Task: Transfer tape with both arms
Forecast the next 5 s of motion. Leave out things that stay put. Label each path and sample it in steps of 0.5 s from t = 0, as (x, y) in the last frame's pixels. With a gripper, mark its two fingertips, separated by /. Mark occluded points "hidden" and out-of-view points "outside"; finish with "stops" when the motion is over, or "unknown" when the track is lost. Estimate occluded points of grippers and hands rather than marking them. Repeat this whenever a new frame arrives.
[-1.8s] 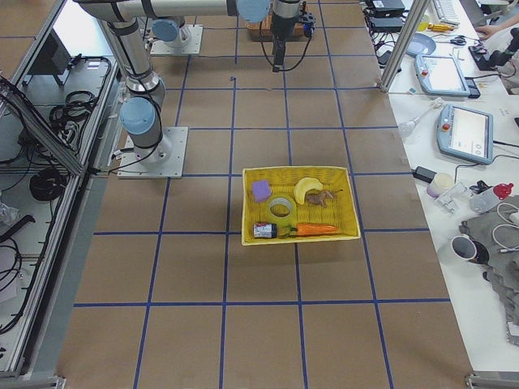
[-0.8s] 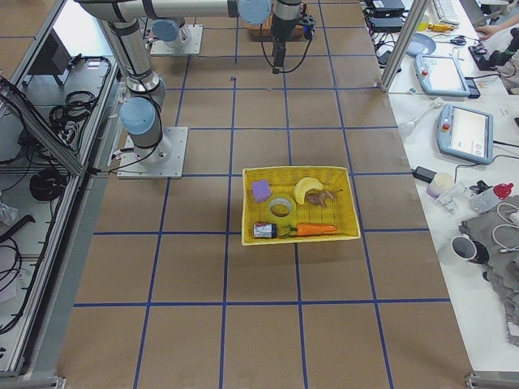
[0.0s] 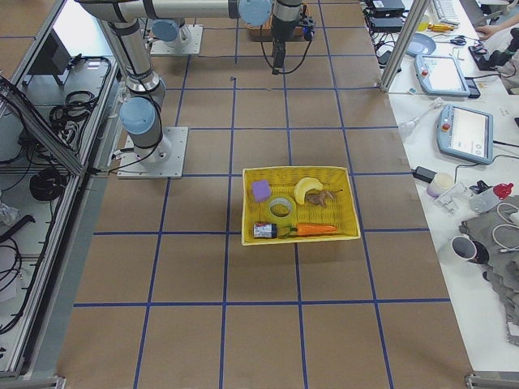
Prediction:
yellow tape roll: (281, 210) (281, 210) (281, 210) (281, 210) (281, 210) (281, 210) (281, 210) (281, 210) (279, 212) (286, 201) (301, 174)
robot's right gripper: (275, 59)/(275, 74) (274, 59)/(275, 74) (277, 63)/(277, 79) (283, 105)/(280, 124) (280, 149)/(276, 169) (275, 176)/(273, 195) (277, 187)/(276, 205) (276, 191)/(276, 207) (277, 198)/(276, 202) (283, 191)/(283, 195) (297, 166)/(297, 170)

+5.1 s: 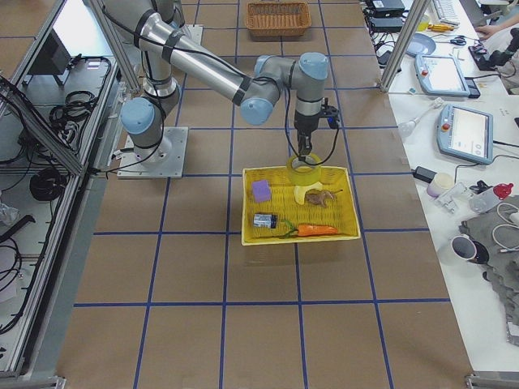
yellow tape roll: (304, 169) (299, 136) (294, 102) (291, 91) (288, 87) (286, 85) (286, 85) (286, 85) (286, 85) (286, 85) (290, 72)
robot's left gripper: outside outside outside outside outside outside outside (281, 16)/(286, 26) (280, 56)/(283, 67) (282, 68)/(284, 79) (284, 76)/(285, 80)
robot's right gripper: (300, 159)/(301, 163) (306, 117)/(306, 120) (297, 85)/(296, 88) (293, 71)/(291, 74) (291, 73)/(289, 76) (291, 72)/(288, 76) (297, 59)/(290, 71) (300, 62)/(295, 76) (293, 66)/(296, 82) (294, 74)/(298, 87) (294, 74)/(297, 87)

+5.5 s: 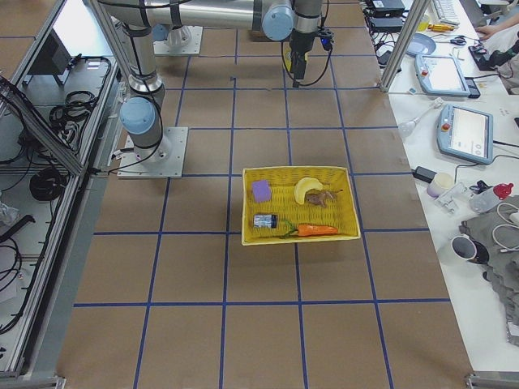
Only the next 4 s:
robot's left gripper: (292, 57)/(293, 60) (295, 20)/(296, 23) (290, 6)/(290, 8) (280, 19)/(280, 21) (282, 3)/(281, 9) outside outside outside outside
robot's right gripper: (293, 74)/(295, 87) (294, 74)/(296, 87) (292, 68)/(294, 81) (285, 57)/(289, 71) (282, 59)/(284, 73) stops

